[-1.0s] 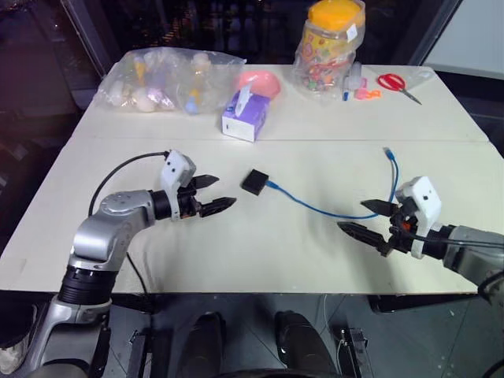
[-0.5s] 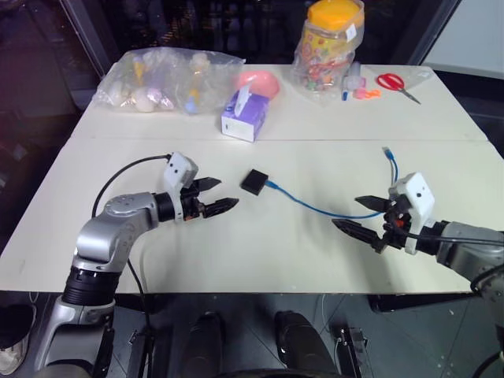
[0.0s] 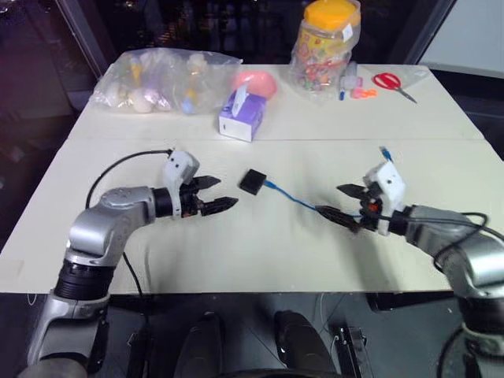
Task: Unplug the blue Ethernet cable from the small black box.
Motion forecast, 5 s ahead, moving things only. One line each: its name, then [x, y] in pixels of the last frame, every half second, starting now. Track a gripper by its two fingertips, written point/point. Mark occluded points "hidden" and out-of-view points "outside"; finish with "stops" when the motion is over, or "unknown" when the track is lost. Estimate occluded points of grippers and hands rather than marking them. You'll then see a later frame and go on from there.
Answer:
small black box: [253, 182] [246, 182] [246, 182] [256, 169] [266, 156] [274, 149] [279, 145] [284, 141] [284, 137] [265, 127] [272, 135]
blue Ethernet cable: [347, 206] [339, 203] [339, 203] [345, 195] [351, 186] [355, 180] [360, 171] [365, 161] [372, 157] [396, 157] [409, 168]
left gripper: [221, 180]/[239, 199] [196, 186]/[210, 211] [190, 186]/[206, 211] [220, 169]/[229, 187] [251, 151]/[253, 163] [271, 141]/[270, 148] [279, 137]/[277, 143] [286, 132]/[283, 138] [287, 129]/[284, 134] [266, 119]/[265, 124] [276, 129]/[273, 135]
right gripper: [335, 187]/[314, 207] [270, 170]/[256, 189] [261, 179]/[257, 184] [274, 165]/[269, 171] [286, 151]/[282, 157] [295, 142]/[291, 149] [300, 133]/[297, 140] [305, 124]/[303, 131] [314, 120]/[313, 128] [337, 116]/[336, 124] [351, 129]/[349, 136]

